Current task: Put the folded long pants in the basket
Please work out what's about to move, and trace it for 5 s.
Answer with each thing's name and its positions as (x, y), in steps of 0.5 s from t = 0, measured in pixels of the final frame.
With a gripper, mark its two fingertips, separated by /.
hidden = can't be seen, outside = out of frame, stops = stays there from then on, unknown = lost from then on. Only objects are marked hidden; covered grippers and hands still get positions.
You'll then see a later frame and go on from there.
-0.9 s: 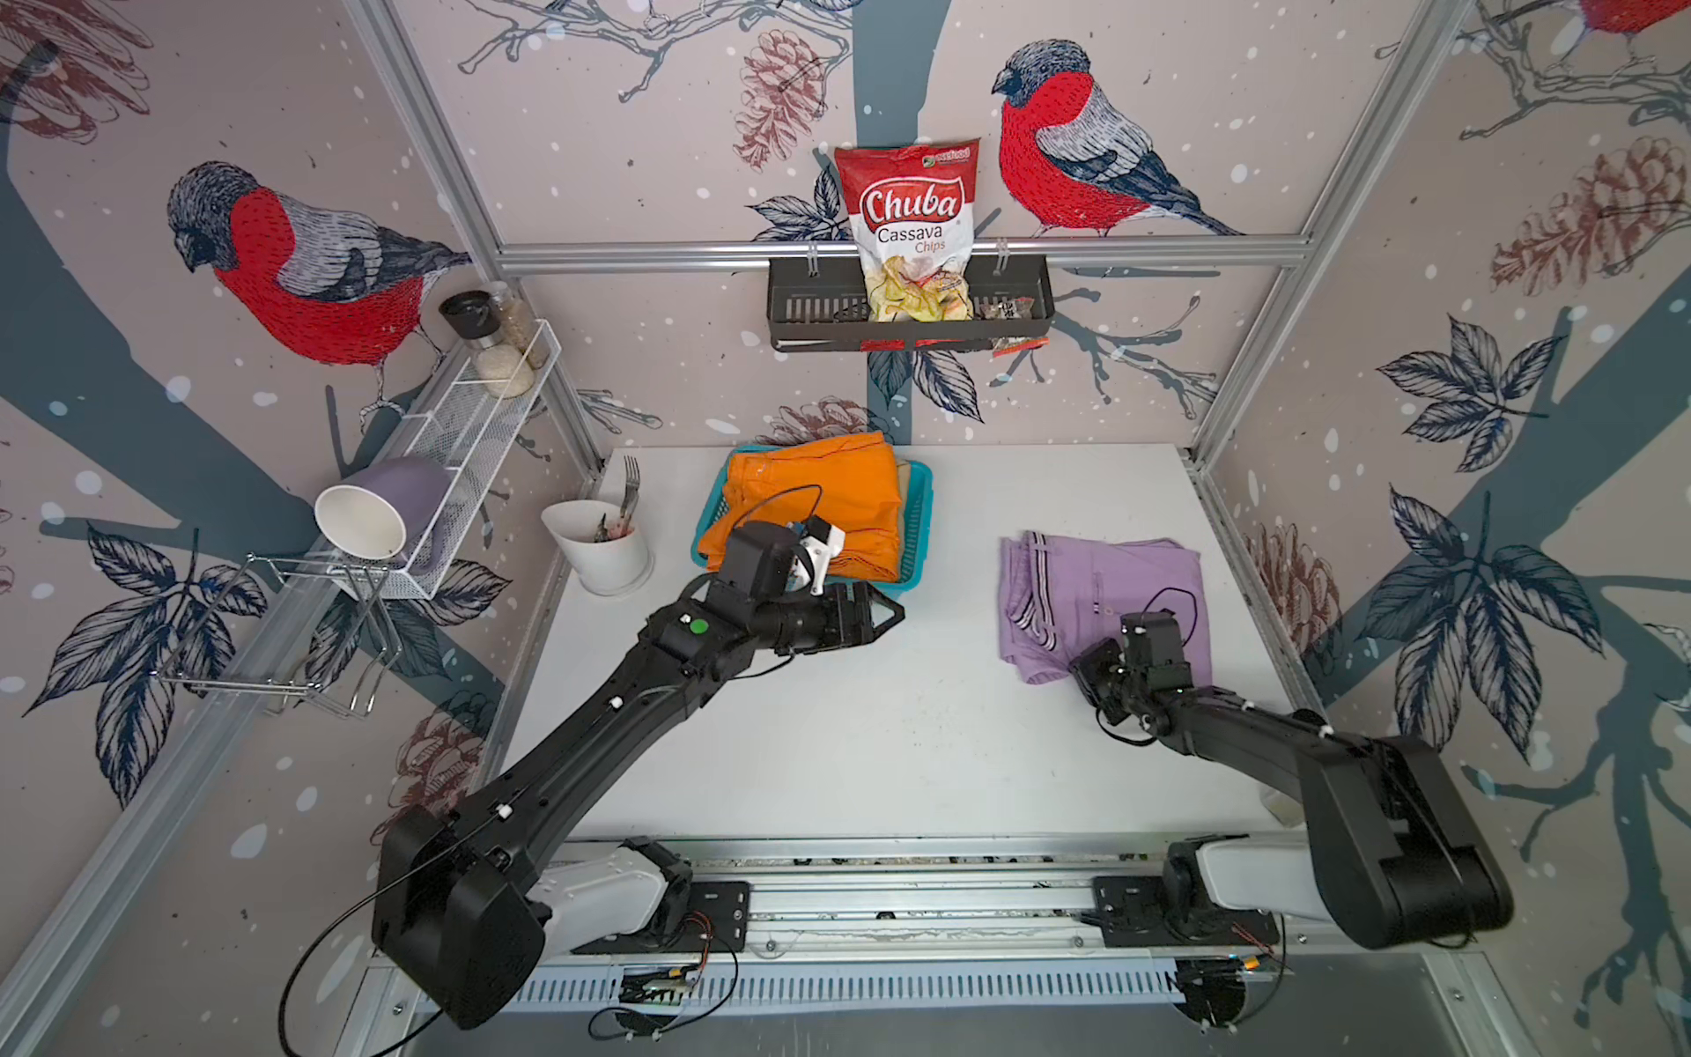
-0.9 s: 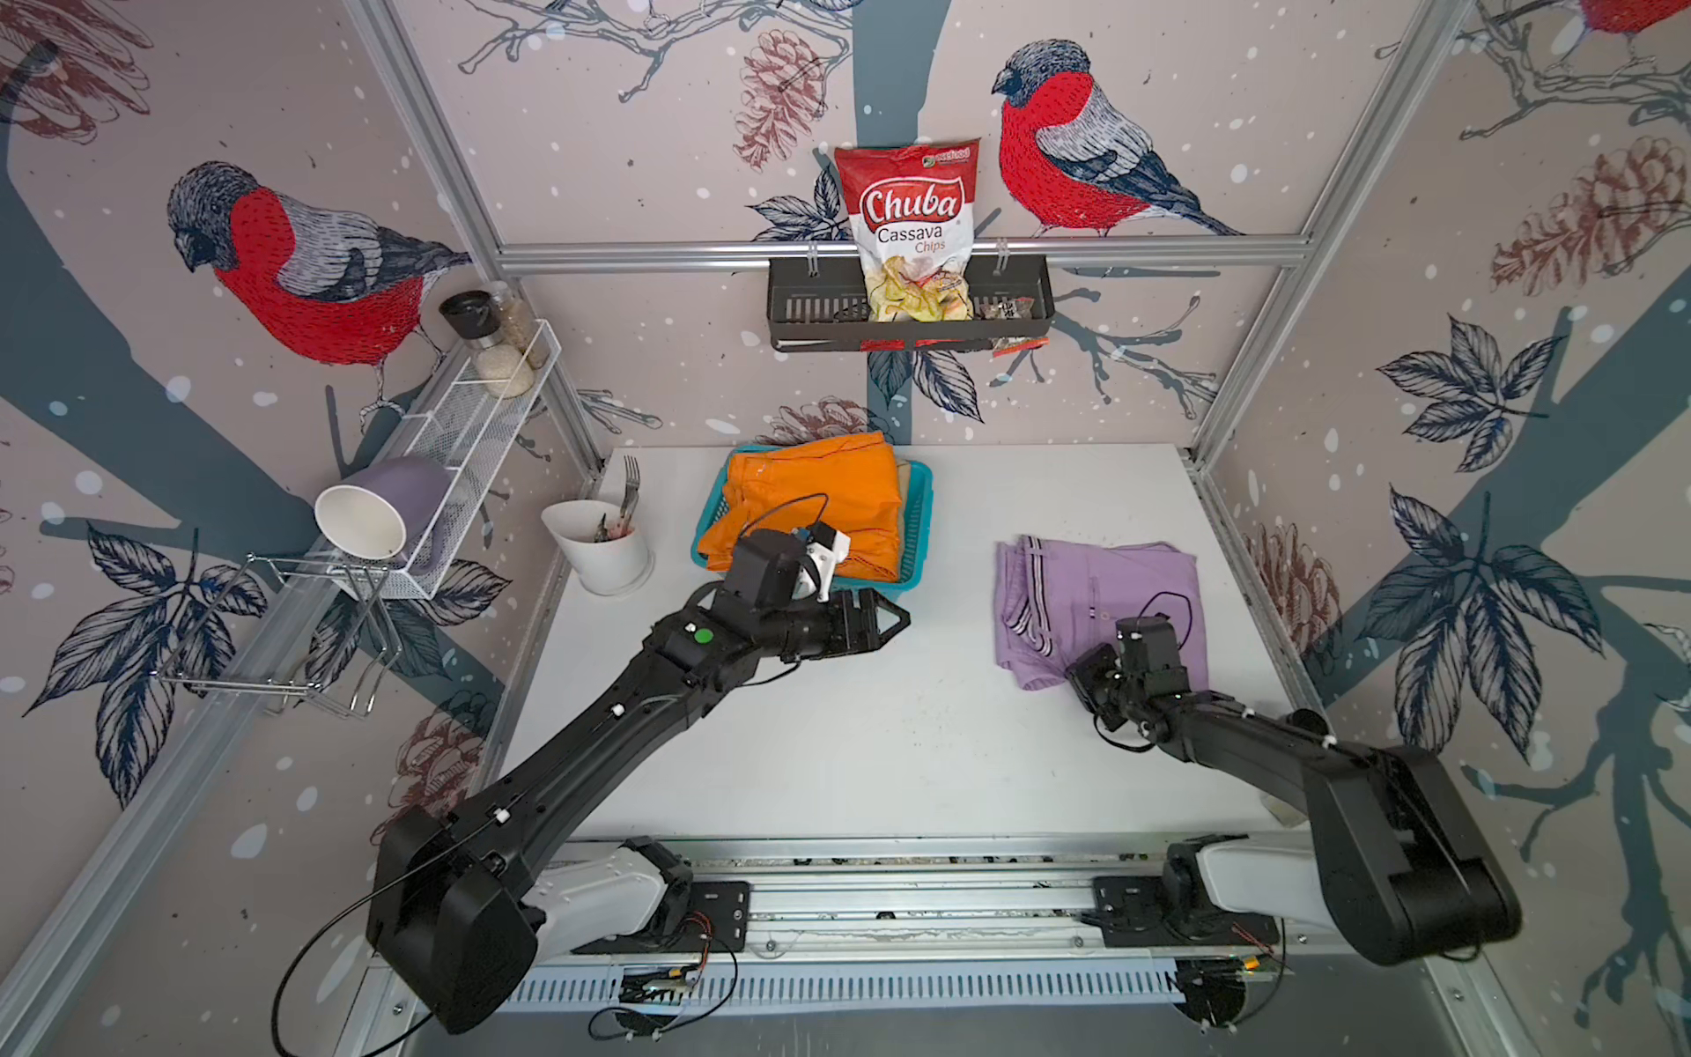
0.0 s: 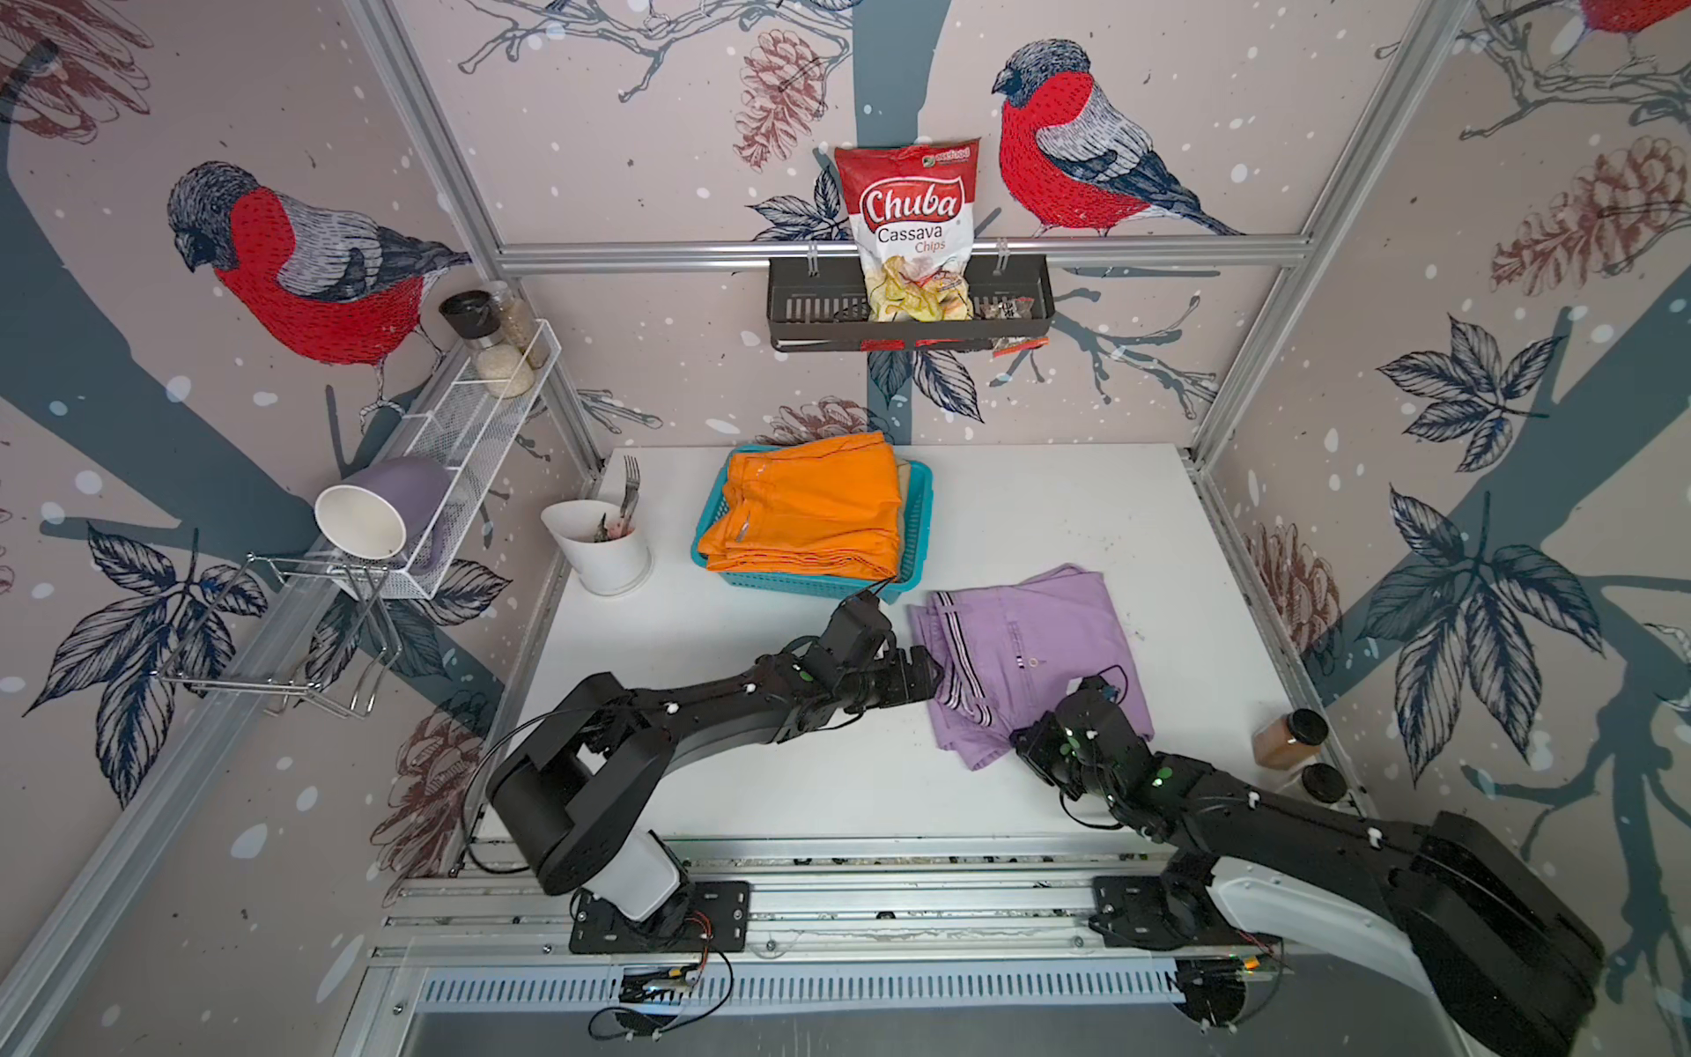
folded purple pants: (1030, 663) (1022, 670) (1002, 682) (953, 715) (931, 719) (926, 715) (909, 666) (869, 527) (830, 499) (817, 504) (816, 505)
robot's left gripper: (891, 686)/(943, 674) (923, 672)/(961, 662) (916, 679)/(921, 677) (866, 692)/(872, 692) (848, 698)/(853, 697) (844, 694)/(850, 694) (843, 640)/(849, 639) (796, 480)/(801, 477) (763, 457)/(767, 453) (748, 498)/(752, 494) (681, 500)/(729, 470)
robot's right gripper: (1012, 737)/(1015, 740) (1001, 742)/(1004, 745) (981, 711)/(1000, 733) (1019, 676)/(1055, 702) (1016, 681)/(1054, 709) (990, 696)/(996, 699) (979, 649)/(983, 650) (930, 523)/(934, 524) (902, 478)/(906, 479) (885, 498)/(889, 499) (917, 467)/(967, 485)

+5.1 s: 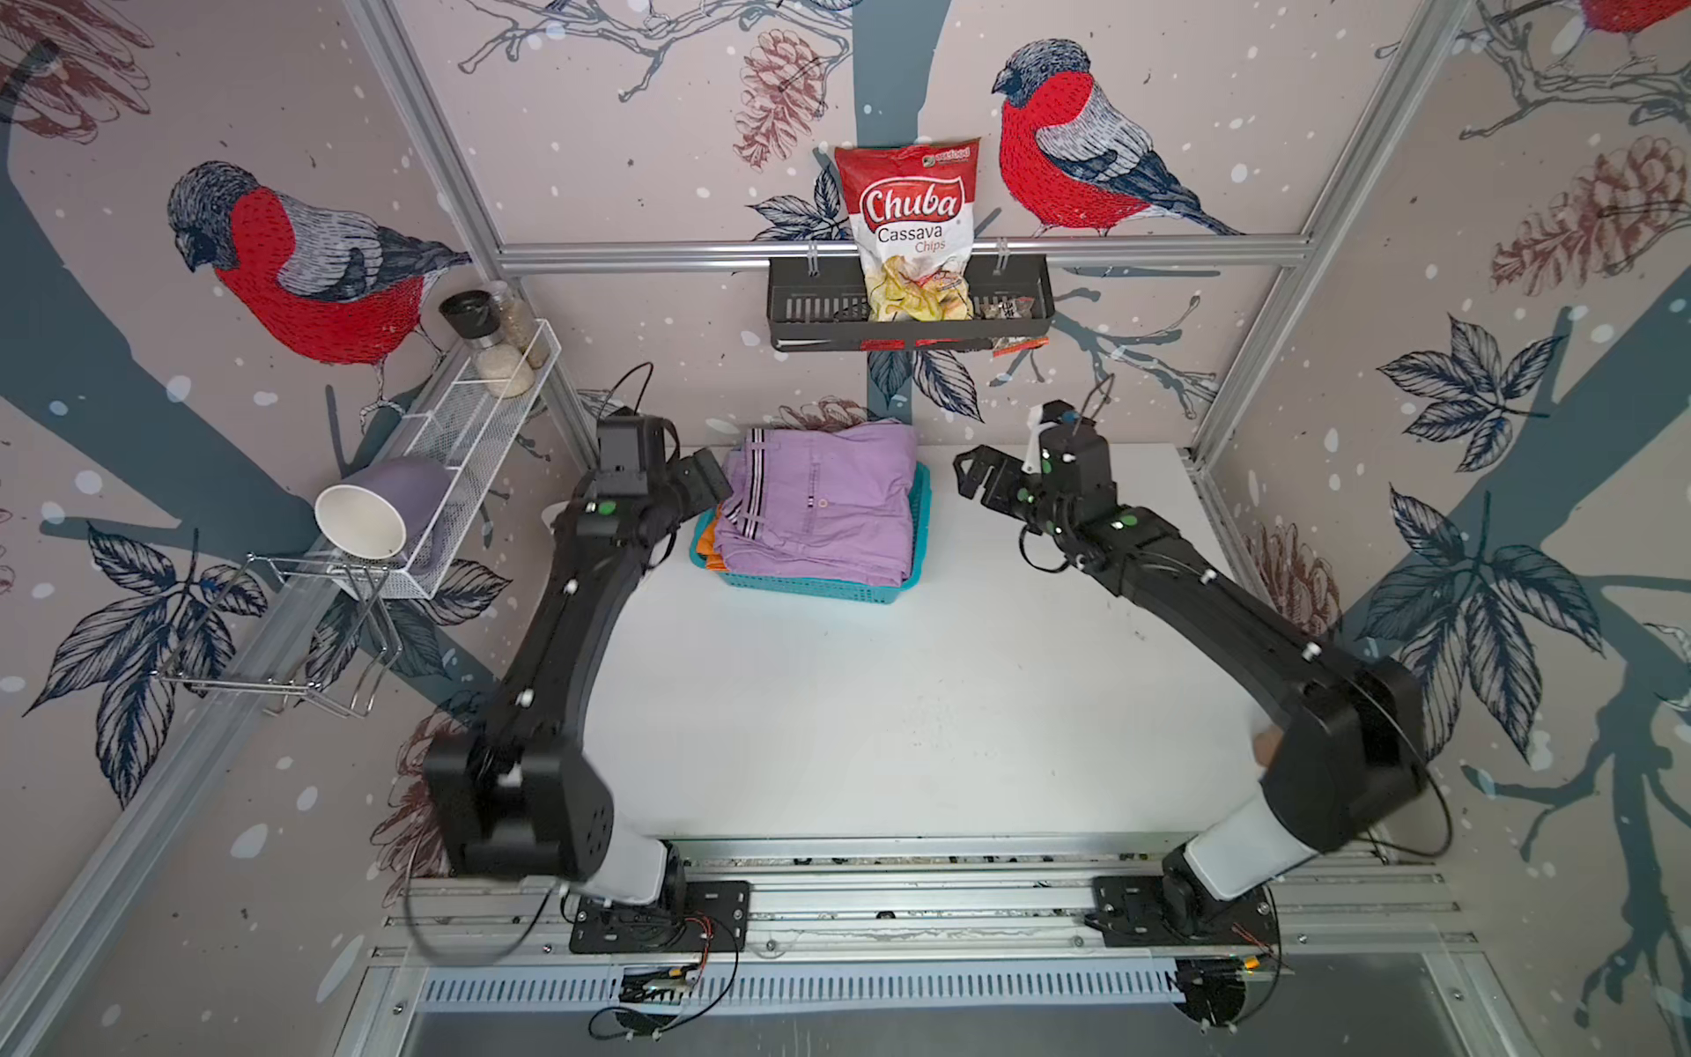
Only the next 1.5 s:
robot's left gripper: (664, 501)/(718, 472) (638, 627)/(703, 604) (601, 637)/(661, 608) (653, 594)/(715, 588)
robot's right gripper: (954, 461)/(1007, 482) (1155, 611)/(1228, 642) (1159, 611)/(1227, 641) (1132, 579)/(1198, 597)

